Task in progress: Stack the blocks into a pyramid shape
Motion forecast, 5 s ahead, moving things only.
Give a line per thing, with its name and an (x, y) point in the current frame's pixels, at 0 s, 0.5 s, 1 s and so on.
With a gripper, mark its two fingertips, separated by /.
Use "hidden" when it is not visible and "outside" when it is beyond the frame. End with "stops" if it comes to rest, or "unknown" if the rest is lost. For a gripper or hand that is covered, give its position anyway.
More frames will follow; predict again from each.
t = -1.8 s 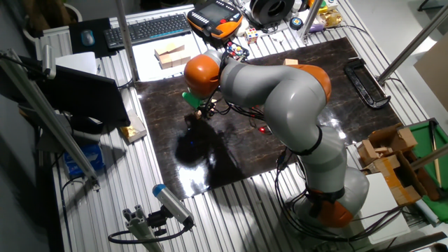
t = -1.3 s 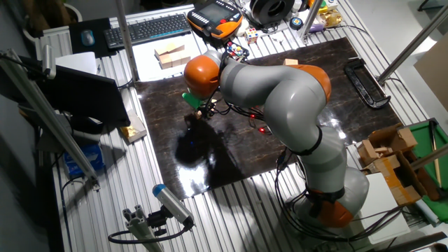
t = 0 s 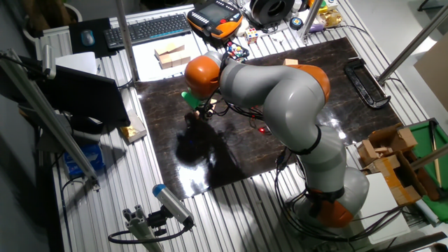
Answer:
small wooden cube: (198, 114) (198, 114) (198, 114) (198, 113) (201, 110) (206, 107) (209, 107) stops
gripper: (194, 109)/(202, 117) (194, 110)/(201, 118) (194, 110)/(201, 118) (196, 111)/(200, 116) (198, 107)/(203, 111) (202, 105)/(208, 108) (205, 105)/(211, 108) stops

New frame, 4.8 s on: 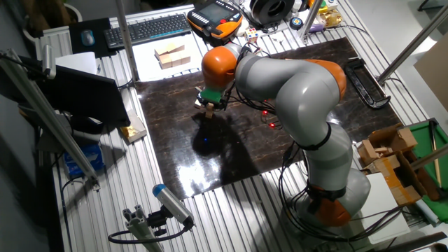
gripper: (206, 106)/(212, 109) (206, 106)/(212, 109) (206, 106)/(213, 109) (206, 106)/(213, 109) (204, 104)/(214, 108) (205, 98)/(216, 102) (204, 93)/(214, 97) stops

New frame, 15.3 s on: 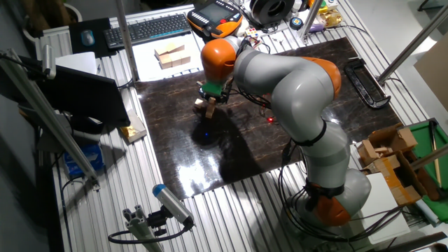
gripper: (208, 101)/(214, 103) (208, 101)/(214, 103) (208, 101)/(215, 103) (208, 101)/(214, 103) (207, 101)/(215, 103) (206, 98)/(217, 101) (204, 94)/(214, 97) (199, 94)/(209, 98) (198, 94)/(207, 100) (201, 98)/(203, 99) (202, 97)/(203, 100)

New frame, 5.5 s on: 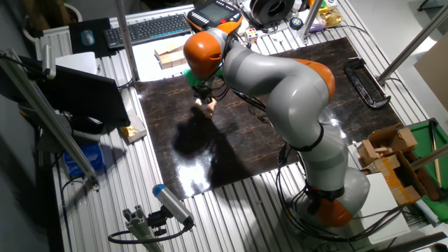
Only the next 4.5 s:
gripper: (202, 98)/(203, 100) (202, 99)/(202, 99) (202, 99)/(202, 99) (199, 98)/(199, 99) (199, 96)/(197, 104) (200, 95)/(196, 107) (200, 97)/(195, 108) (200, 99)/(196, 109) (199, 101)/(197, 106) (202, 99)/(200, 104)

